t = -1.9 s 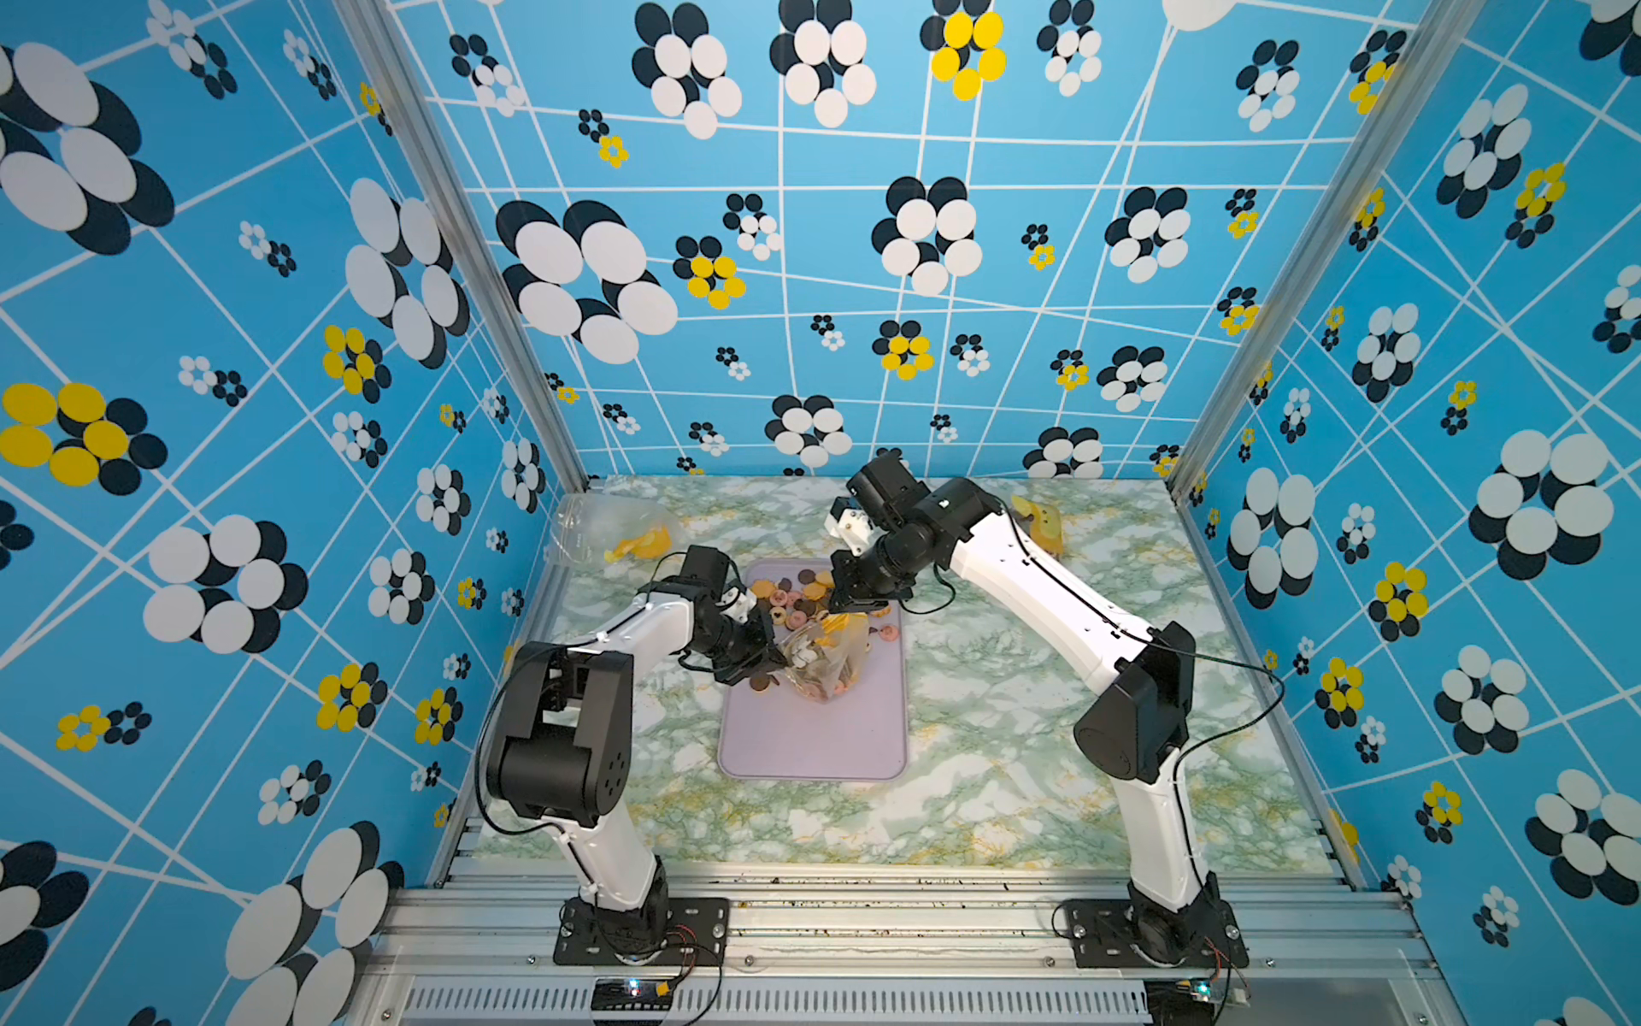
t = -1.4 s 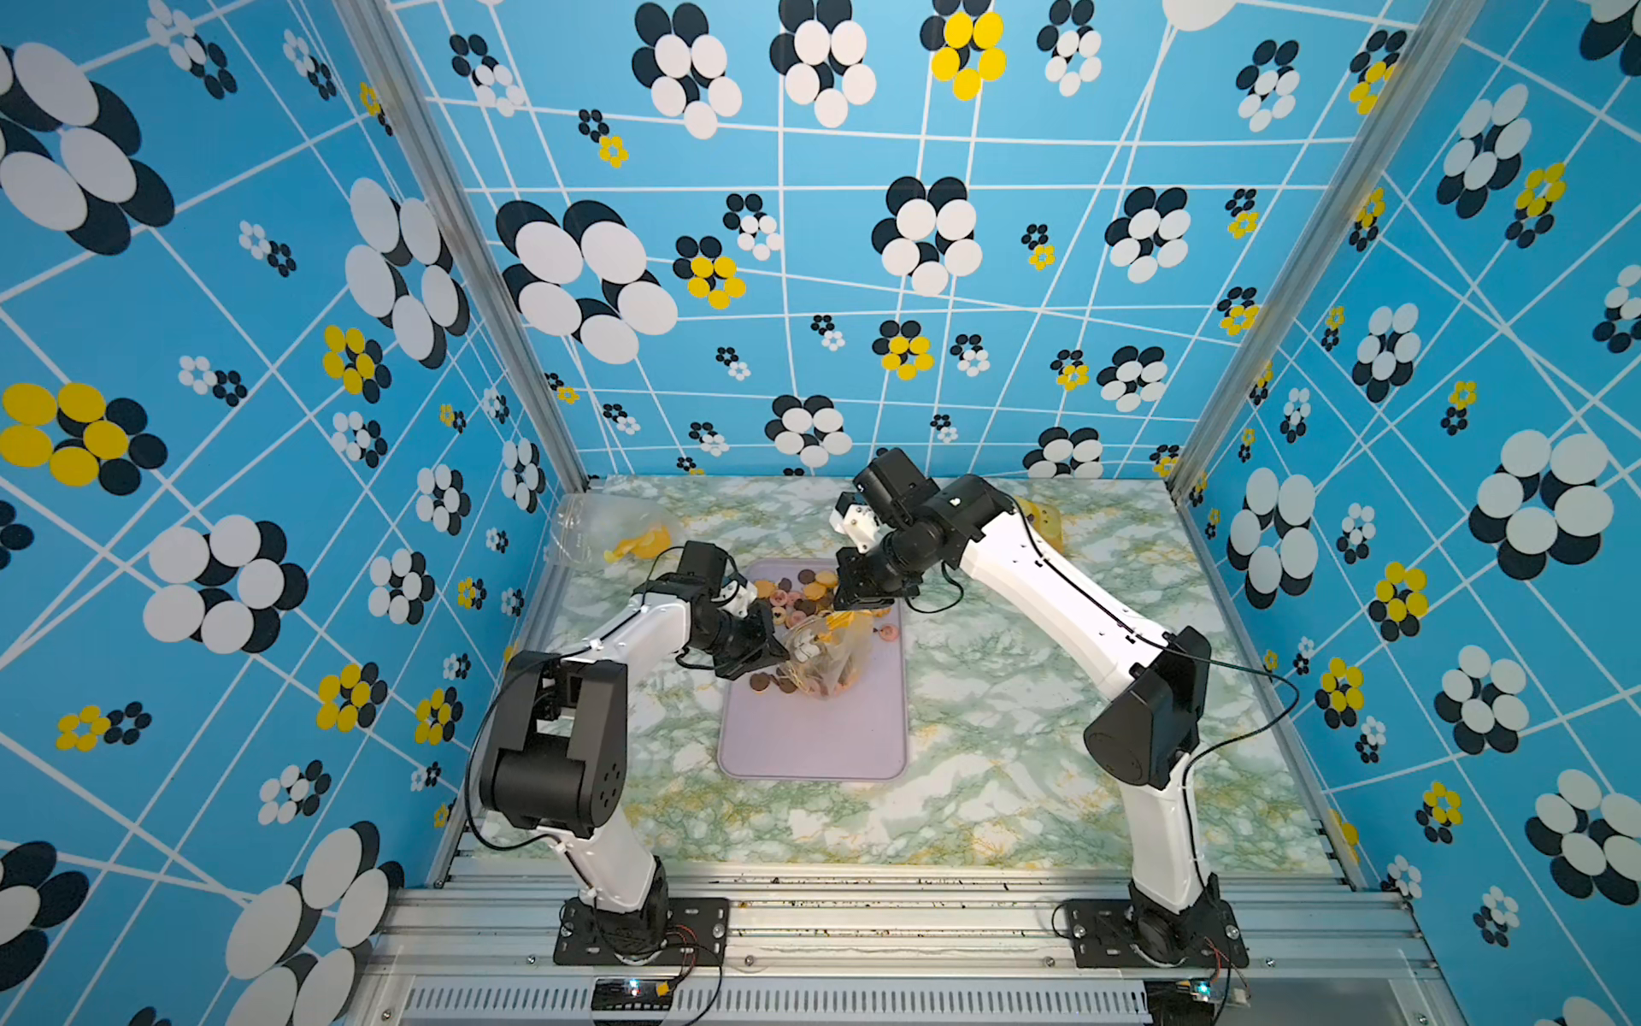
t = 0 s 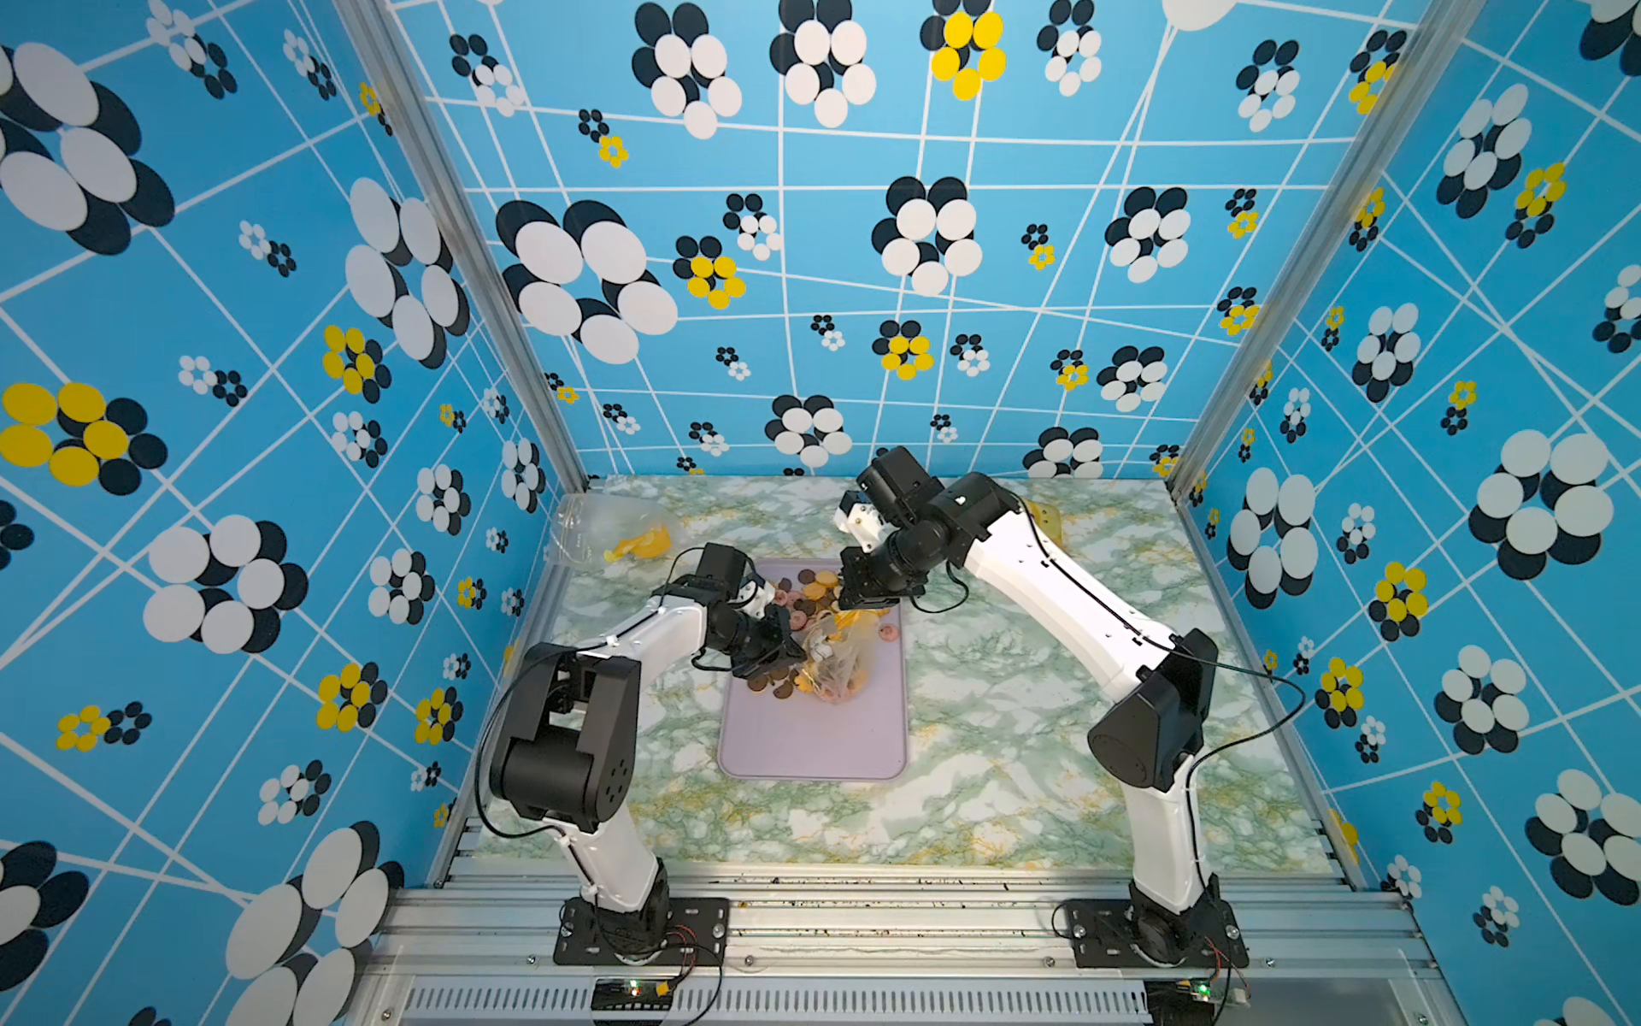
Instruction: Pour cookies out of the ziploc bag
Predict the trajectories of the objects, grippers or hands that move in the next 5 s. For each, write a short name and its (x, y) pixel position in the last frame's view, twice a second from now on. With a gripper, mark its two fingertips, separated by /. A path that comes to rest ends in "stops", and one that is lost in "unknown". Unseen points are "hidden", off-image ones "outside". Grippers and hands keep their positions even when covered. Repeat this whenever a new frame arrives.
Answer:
clear ziploc bag with yellow print: (836, 652) (838, 657) (839, 663) (841, 669) (851, 664) (859, 644) (912, 605) (1029, 577) (1118, 600) (1140, 627) (1156, 616)
robot's left gripper: (804, 658)/(804, 658) (806, 651)/(806, 651) (803, 658)/(804, 658) (801, 674)/(803, 672) (775, 672)/(801, 651) (779, 667)/(822, 638) (754, 617)/(798, 587) (757, 618)/(799, 587) (780, 608)/(822, 579) (786, 611)/(827, 582) (791, 619)/(832, 591)
robot's right gripper: (842, 605)/(843, 605) (839, 592)/(840, 592) (837, 600)/(838, 600) (839, 594)/(840, 594) (850, 628)/(851, 628) (867, 617)/(868, 617) (922, 566)/(922, 566) (1079, 543)/(1079, 543) (1149, 586)/(1149, 586) (1190, 640)/(1191, 647) (1161, 555)/(1199, 608)

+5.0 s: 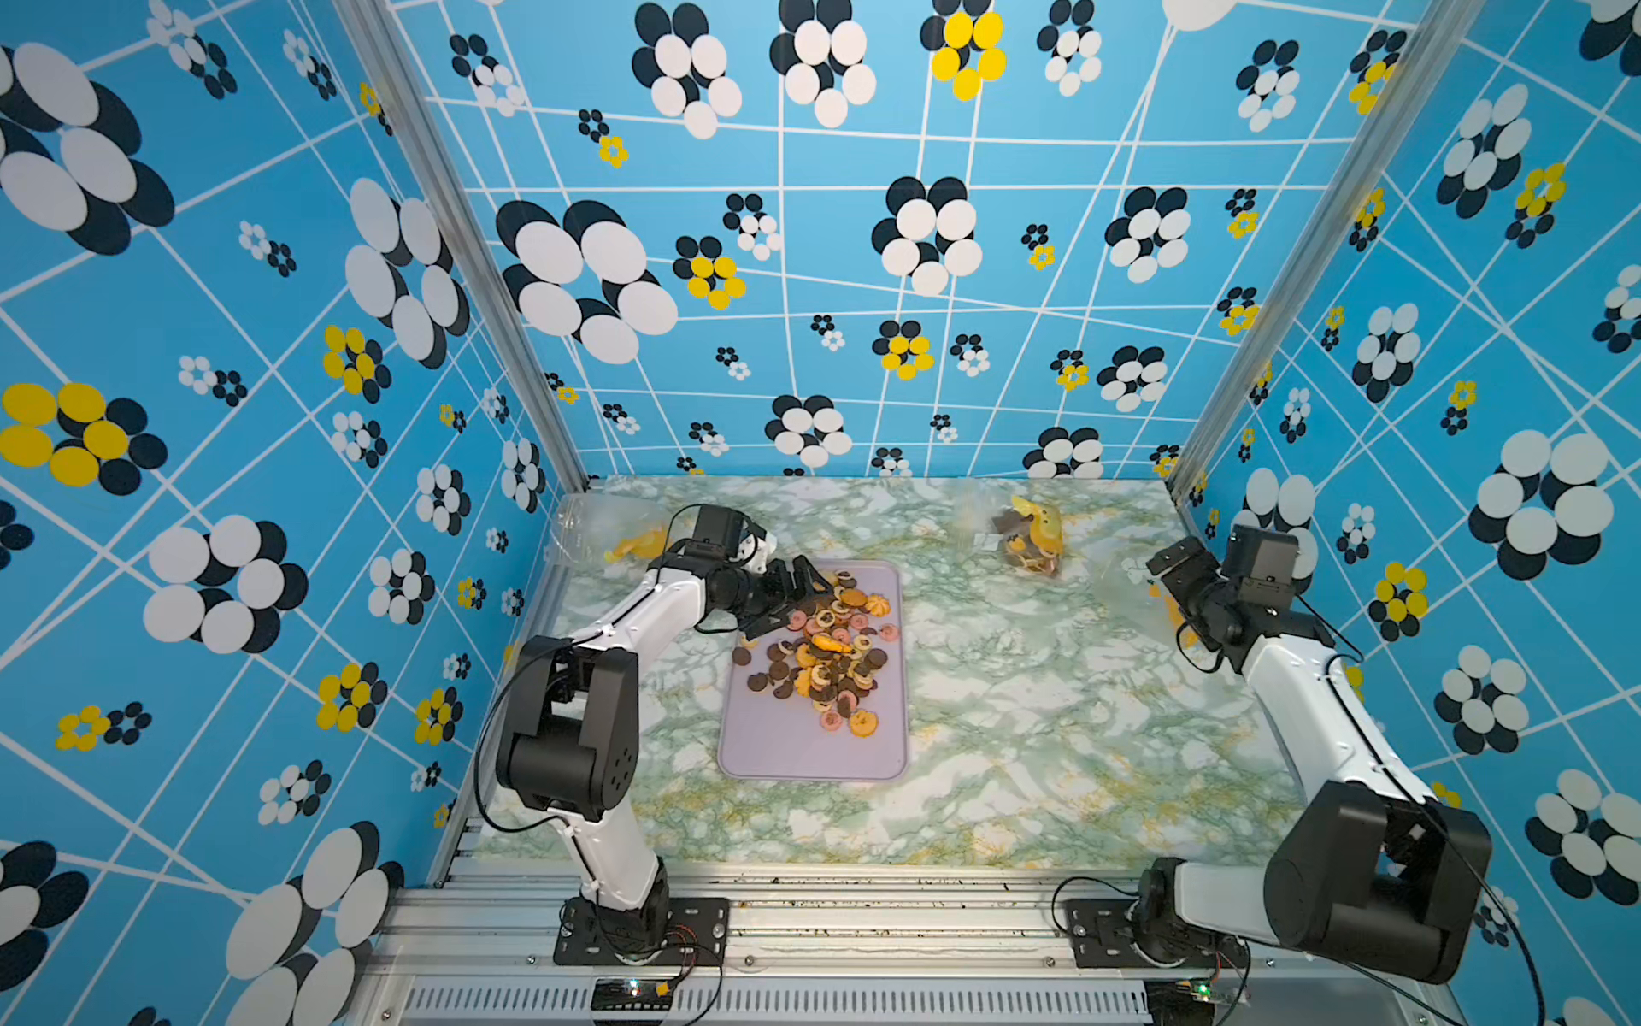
ziploc bag of assorted cookies: (1026, 534) (1026, 534) (1026, 534) (1026, 534) (1020, 541) (1003, 586) (994, 647) (996, 658) (1013, 672) stops
robot's left gripper: (791, 619)/(832, 591) (791, 628)/(831, 599) (789, 642)/(830, 612) (788, 643)/(830, 613) (787, 648)/(829, 618) (802, 648)/(844, 620) (823, 655)/(867, 629) (821, 649)/(866, 625) (784, 644)/(827, 614) stops
robot's right gripper: (1161, 555)/(1199, 608) (1012, 528)/(1052, 570) (989, 534)/(1009, 568) (989, 540)/(995, 556) (989, 554)/(989, 555) (998, 611)/(998, 612) (998, 672)/(1003, 684) (962, 665)/(1008, 684) (932, 687)/(958, 684) (936, 685)/(947, 684) (945, 679)/(946, 679)

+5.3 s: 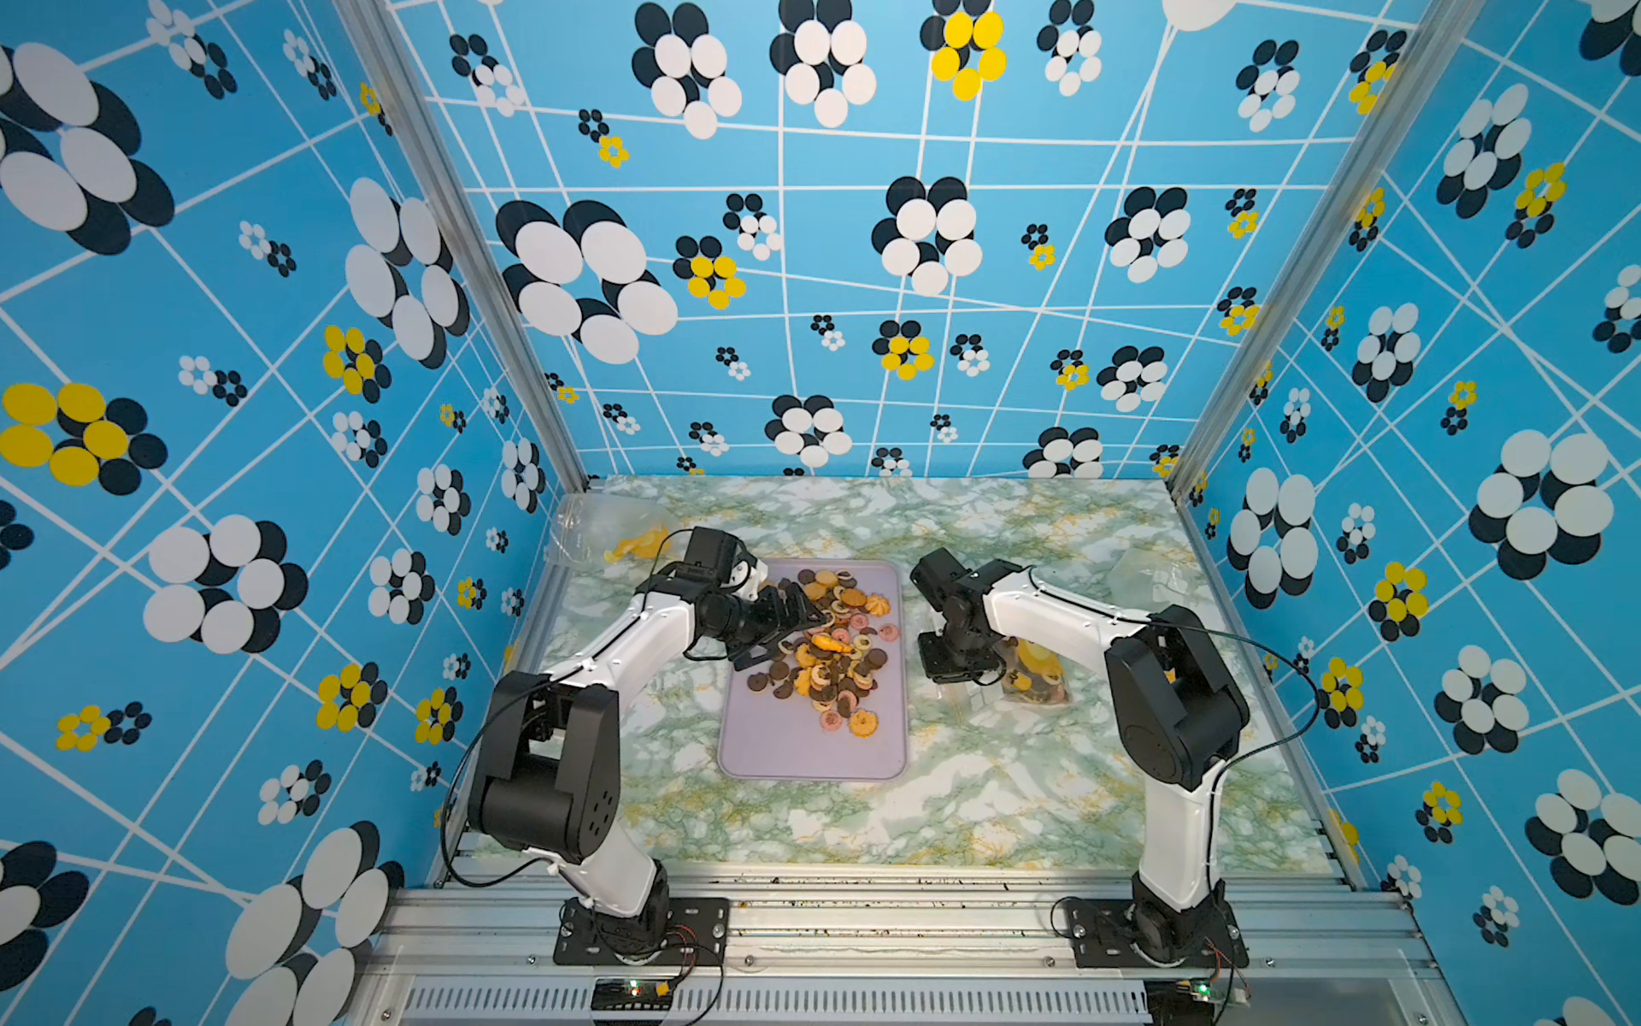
robot's left gripper: (780, 651)/(823, 621) (780, 651)/(824, 621) (780, 651)/(824, 621) (814, 658)/(858, 632) (894, 682)/(932, 666) (918, 698)/(943, 688) (933, 696)/(946, 692) (945, 698)/(951, 695) stops

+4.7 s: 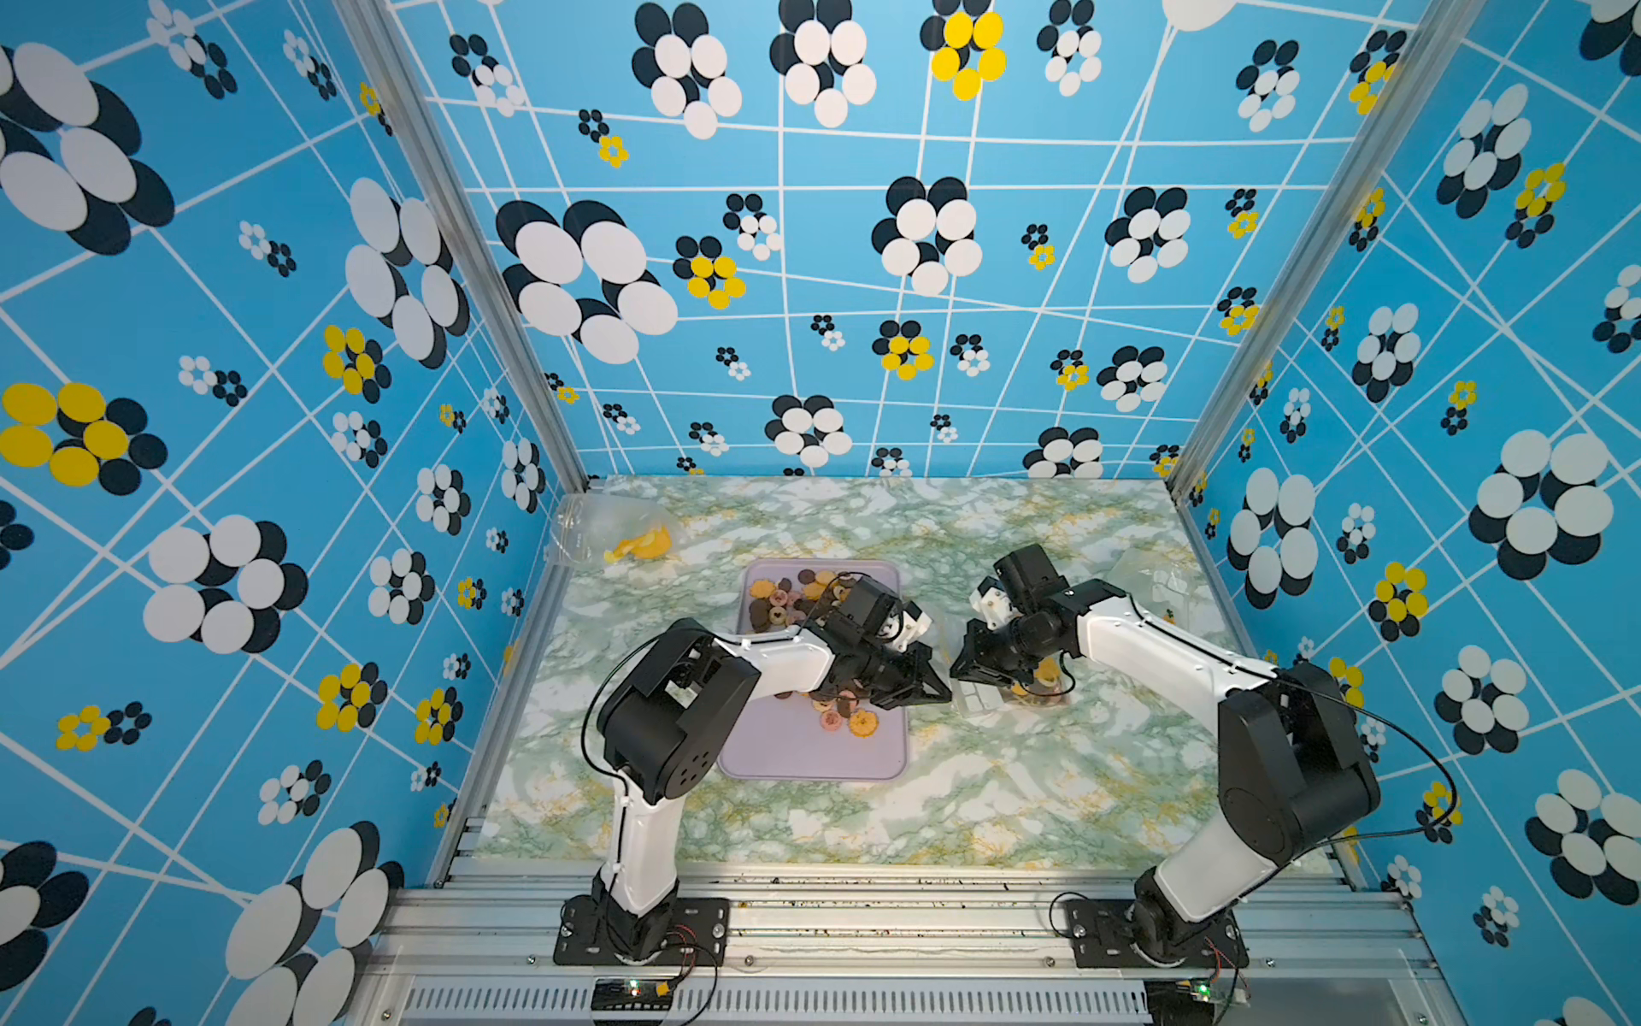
robot's left gripper: (951, 698)/(951, 698) (949, 696)/(950, 696) (925, 675)/(941, 667) (937, 659)/(951, 653) (939, 667)/(951, 661) (947, 667)/(952, 664) (949, 666)/(950, 666) (949, 667)/(949, 667) (946, 669)/(947, 669) (930, 686)/(930, 686) (922, 679)/(922, 679)
robot's right gripper: (952, 674)/(958, 676) (955, 677)/(956, 678) (955, 677)/(956, 678) (955, 677)/(955, 677) (954, 677)/(955, 677) (954, 677)/(955, 677) (957, 676)/(957, 676) (962, 677)/(962, 677) (973, 672)/(974, 672) (983, 652)/(984, 652) (989, 638)/(990, 638)

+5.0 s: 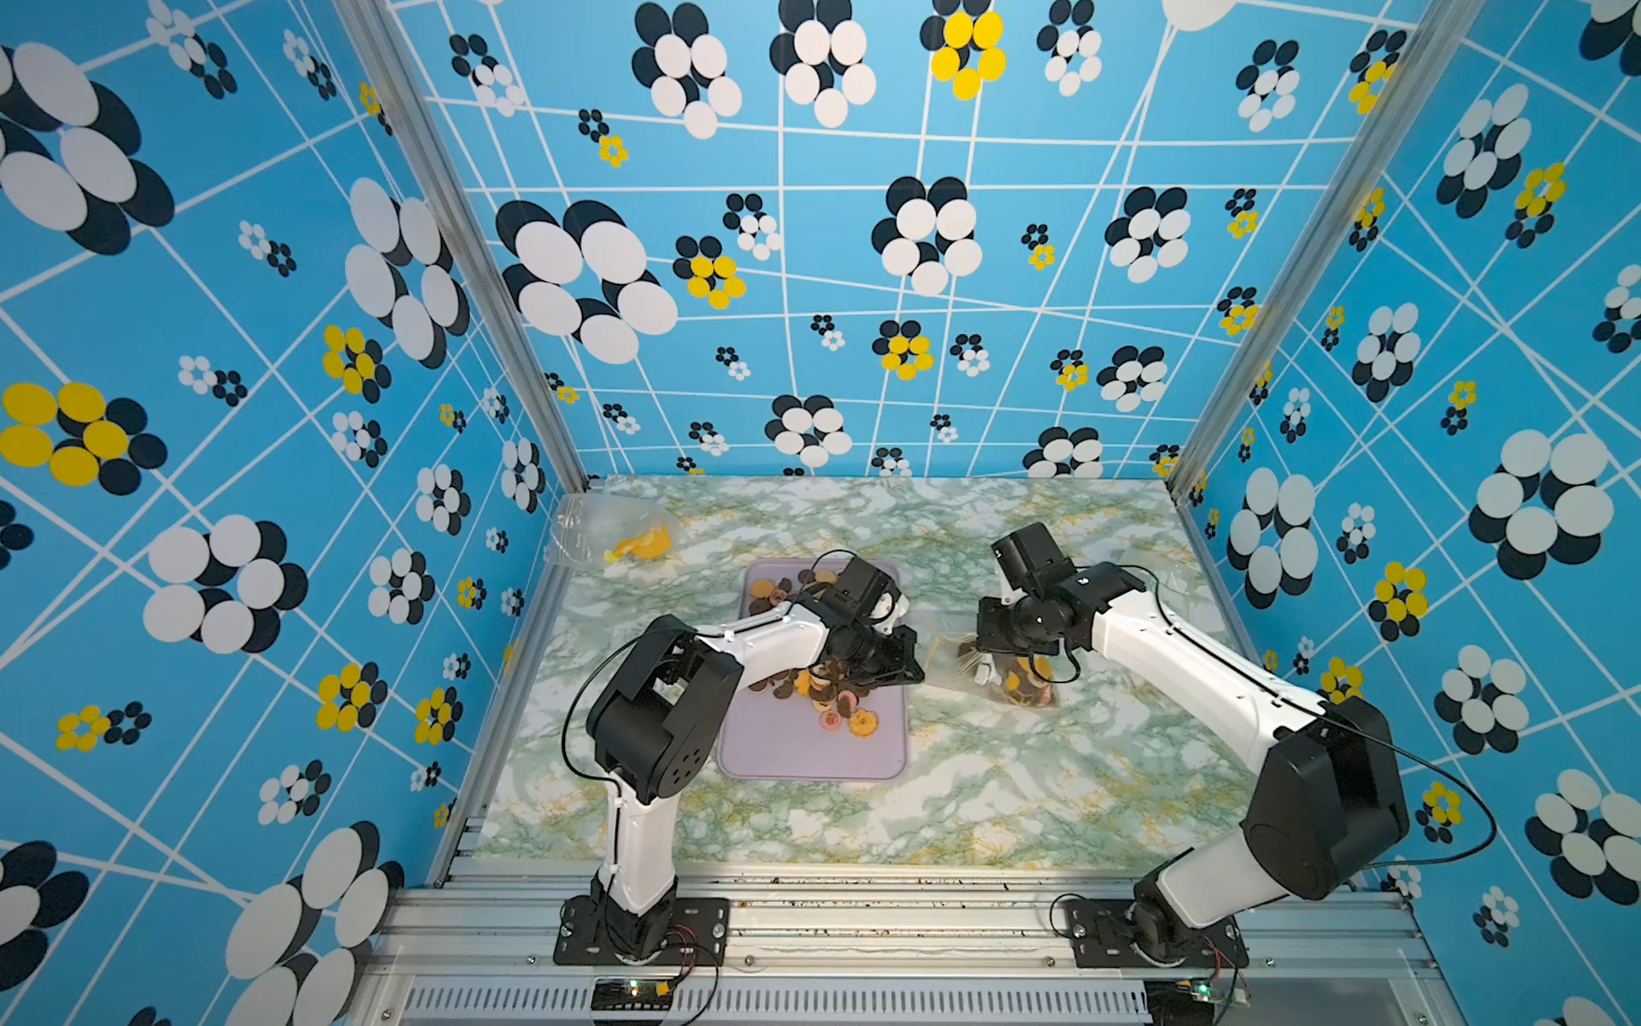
robot's left gripper: (922, 679)/(922, 679) (910, 677)/(910, 677) (910, 676)/(910, 676) (908, 679)/(908, 679) (892, 676)/(893, 676) (867, 668)/(906, 655) (913, 663)/(957, 658) (942, 683)/(966, 680) (961, 683)/(962, 683) (971, 673)/(972, 673) (941, 665)/(941, 665)
robot's right gripper: (989, 638)/(990, 638) (976, 639)/(990, 641) (932, 658)/(969, 653) (946, 660)/(997, 643) (974, 638)/(1030, 626) (951, 649)/(1015, 643) (1007, 657)/(1072, 670) (1017, 683)/(1080, 705) (998, 682)/(1054, 708) (988, 707)/(1037, 733) (992, 708)/(1024, 724)

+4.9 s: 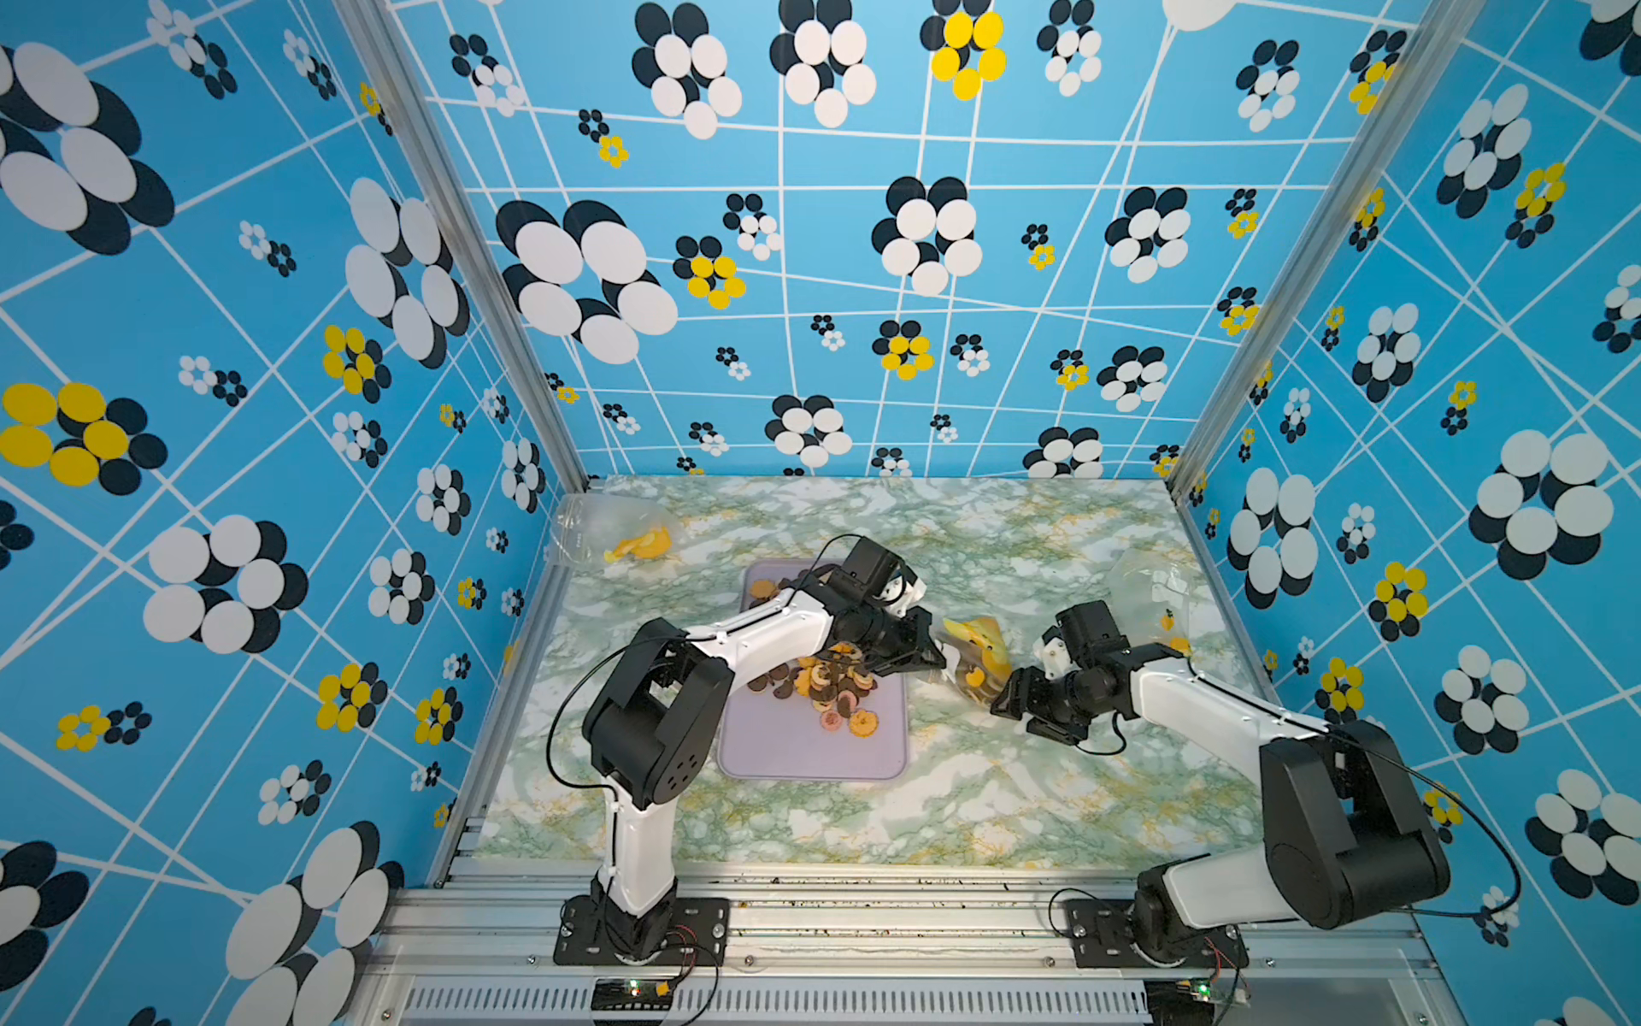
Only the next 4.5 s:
ziploc bag of assorted cookies: (972, 659) (967, 662) (966, 662) (965, 662) (961, 662) (961, 662) (961, 662) (959, 664) (951, 660) (939, 654)
robot's left gripper: (944, 664)/(945, 664) (942, 672)/(942, 672) (943, 670)/(943, 670) (941, 668)/(942, 668) (931, 658)/(931, 658) (933, 652)/(934, 652) (936, 652)/(936, 652) (946, 649)/(946, 648) (930, 668)/(930, 668) (901, 650)/(901, 650)
robot's right gripper: (993, 711)/(1027, 728) (990, 692)/(1015, 704) (988, 692)/(998, 697) (987, 689)/(988, 689) (990, 665)/(993, 666) (987, 681)/(1028, 697) (984, 672)/(1021, 696) (963, 650)/(989, 681) (948, 641)/(966, 668) (937, 618)/(949, 633)

